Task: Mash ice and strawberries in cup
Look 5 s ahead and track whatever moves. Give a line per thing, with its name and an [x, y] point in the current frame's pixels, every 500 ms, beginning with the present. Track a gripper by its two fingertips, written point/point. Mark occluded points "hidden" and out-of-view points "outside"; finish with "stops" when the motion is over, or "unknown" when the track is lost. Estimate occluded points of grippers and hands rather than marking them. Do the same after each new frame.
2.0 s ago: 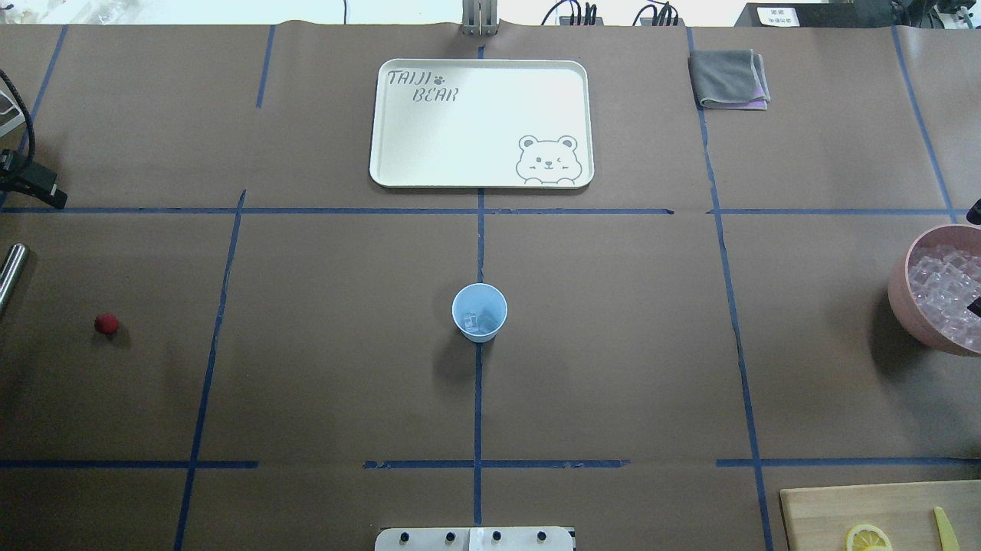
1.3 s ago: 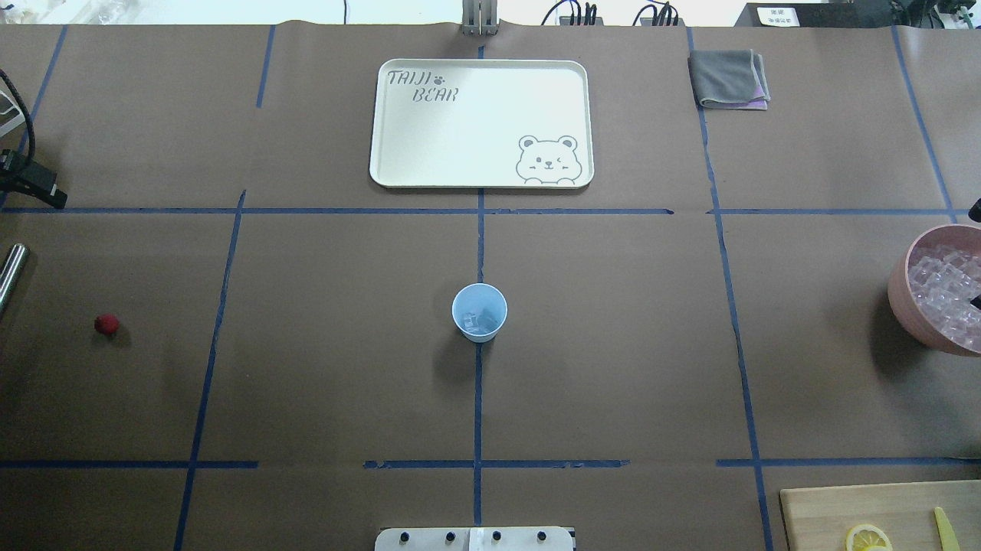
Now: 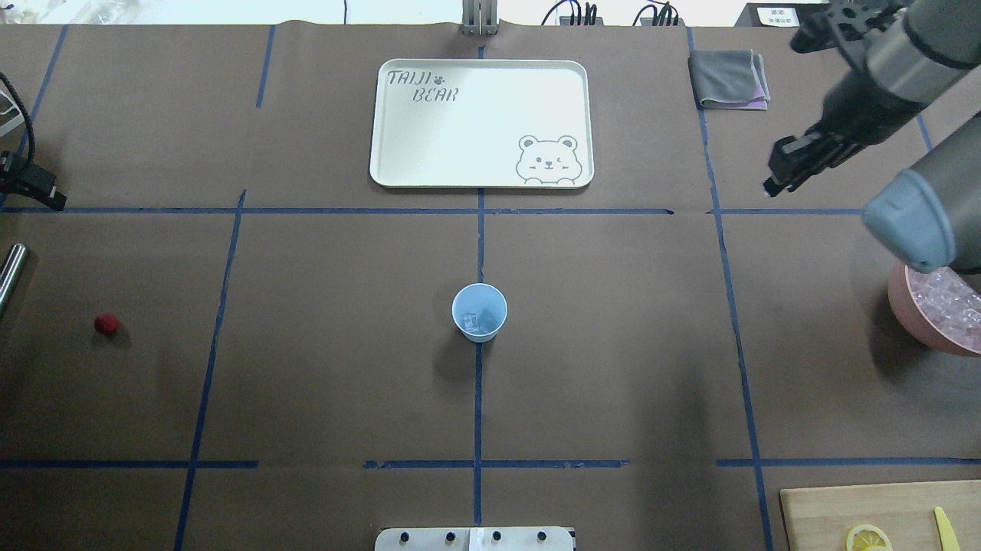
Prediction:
clear ice cube: [771, 191] [592, 235] [511, 266] [482, 296] [480, 304] [477, 316] stops
robot's left gripper: outside/[59, 205] outside/[59, 206] outside/[58, 206] outside/[59, 207] outside/[59, 206] outside/[59, 206] [15, 211]/[75, 213] [41, 240]/[99, 241] [69, 274]/[124, 274] [72, 298]/[126, 297] [69, 311]/[124, 311]
robot's right gripper: [777, 192]/[791, 188] [594, 237]/[611, 234] [475, 271]/[491, 269] [469, 297]/[486, 295] [472, 301]/[489, 300] [456, 302]/[502, 297] [462, 291]/[528, 286] [559, 246]/[627, 242] [664, 201]/[732, 194] [721, 183]/[788, 174] [725, 183]/[793, 174]

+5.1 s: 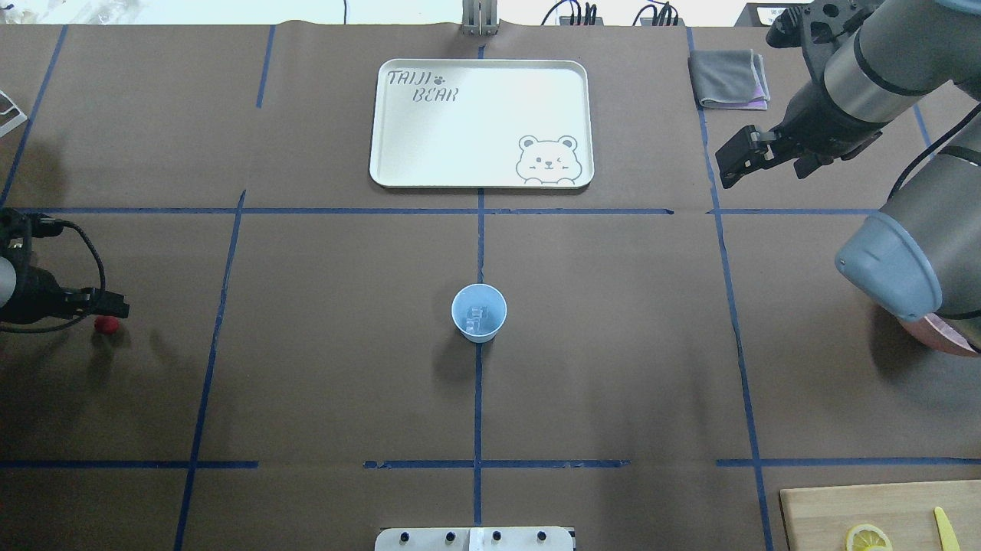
red strawberry: [106, 324] [106, 324] [106, 324] [106, 324] [111, 323] [125, 317] [195, 286] [345, 287] [436, 300] [484, 315] [486, 318]
robot's left gripper: [70, 311]/[124, 311] [81, 317]/[126, 318] [88, 321]/[127, 322] [90, 322]/[125, 323] [97, 323]/[115, 323] [102, 320]/[121, 320] [181, 281]/[202, 280] [336, 284]/[356, 281] [446, 301]/[466, 297] [469, 316]/[490, 312] [471, 316]/[491, 313]
robot's right gripper: [725, 183]/[793, 174] [727, 184]/[795, 175] [728, 184]/[797, 175] [727, 185]/[795, 175] [727, 185]/[796, 175] [734, 184]/[803, 175] [800, 170]/[871, 160] [924, 164]/outside outside outside outside

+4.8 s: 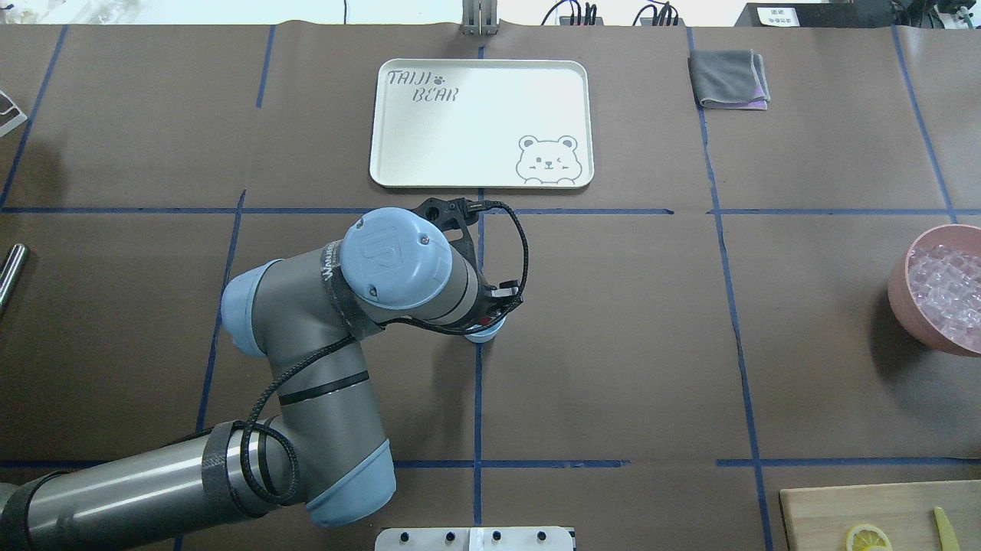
robot's left gripper: [470, 317]/[491, 313] [464, 317]/[498, 311] [444, 315]/[506, 303] [387, 295]/[450, 289] [285, 264]/[350, 269] [132, 245]/[195, 257] [2, 246]/[64, 262] outside/[28, 278] outside/[17, 275] outside/[29, 264] outside/[27, 266]

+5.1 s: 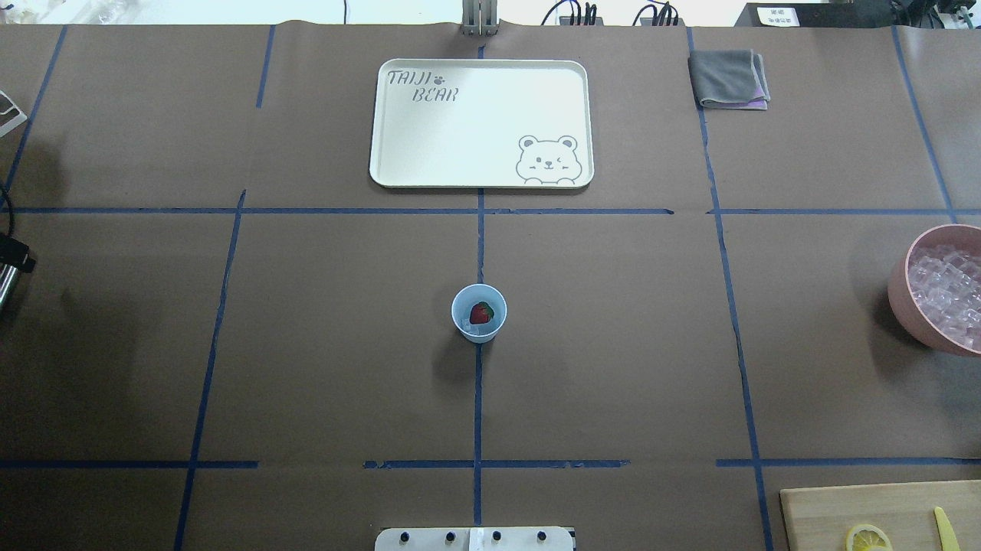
steel muddler with black tip: [5, 291] [5, 291] [5, 291] [5, 291] [5, 291] [5, 290] [6, 287] [11, 261] [29, 199] [60, 119] [130, 76]
robot's left gripper: outside/[27, 267] outside/[22, 273] outside/[25, 274] outside/[26, 275] outside/[28, 280] outside/[24, 282] outside/[15, 281] [11, 248]/[27, 251] [31, 172]/[48, 177] [62, 79]/[81, 87] [110, 10]/[130, 18]

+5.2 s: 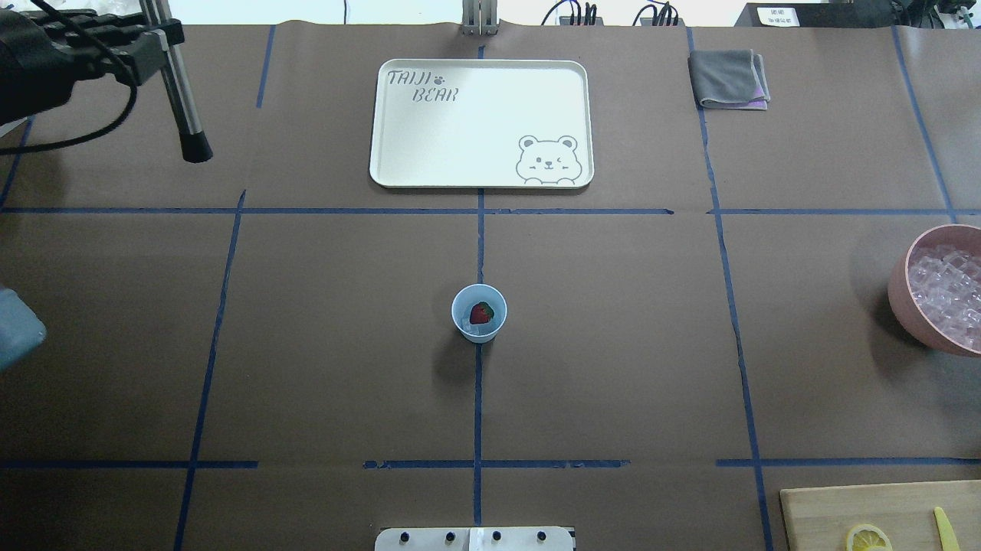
steel muddler with black tip: [175, 72] [295, 89] [382, 115] [444, 185] [470, 225] [468, 251] [471, 267] stops
robot's left gripper: [162, 22]/[182, 30] [291, 52]/[309, 61] [367, 63]/[383, 74] [442, 162]/[457, 174] [468, 197]/[483, 210] [464, 220]/[480, 233] [468, 241]/[482, 253] [470, 245]/[486, 257] [471, 244]/[486, 256] [469, 239]/[485, 251] [469, 236]/[485, 248]

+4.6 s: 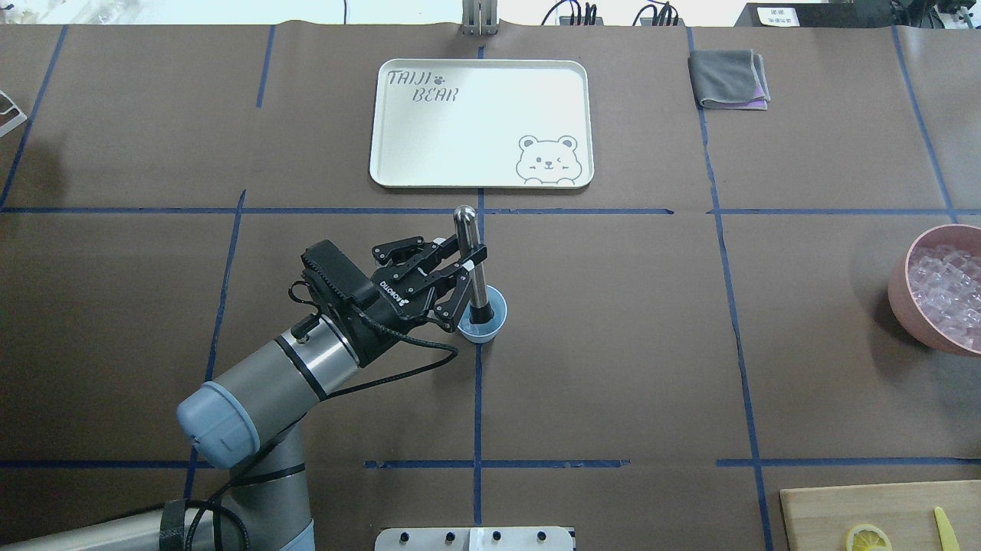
steel muddler with black tip: [474, 266] [474, 266] [474, 268] [475, 272] [475, 273] [474, 275] [475, 260] [477, 236] [414, 186] [321, 139] [187, 152]
robot's left gripper: [469, 237]/[484, 250] [469, 236]/[484, 248] [469, 241]/[485, 253] [471, 244]/[486, 256] [470, 246]/[485, 257] [469, 247]/[484, 259] [477, 243]/[492, 255] [474, 209]/[491, 221] [448, 148]/[467, 160] [318, 106]/[335, 113] [165, 101]/[181, 103]

